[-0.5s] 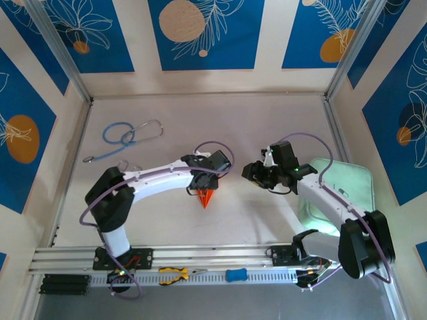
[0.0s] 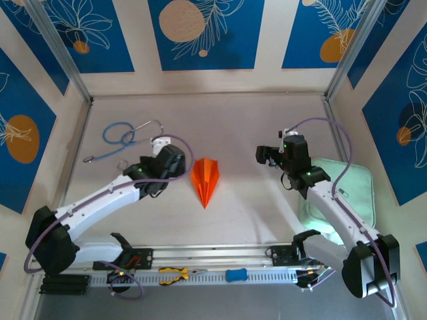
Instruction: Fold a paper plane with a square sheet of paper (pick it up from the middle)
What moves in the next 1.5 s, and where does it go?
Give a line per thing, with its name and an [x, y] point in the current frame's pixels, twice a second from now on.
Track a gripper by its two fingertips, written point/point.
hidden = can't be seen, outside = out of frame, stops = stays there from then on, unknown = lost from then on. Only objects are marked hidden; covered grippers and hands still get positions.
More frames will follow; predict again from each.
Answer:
robot's left gripper: [152, 159]/[178, 159] [121, 162]/[145, 162] [125, 155]/[149, 155] [121, 155]/[144, 155]
robot's right gripper: [263, 149]/[287, 151] [273, 158]/[295, 158] [265, 154]/[285, 151] [269, 149]/[290, 148]

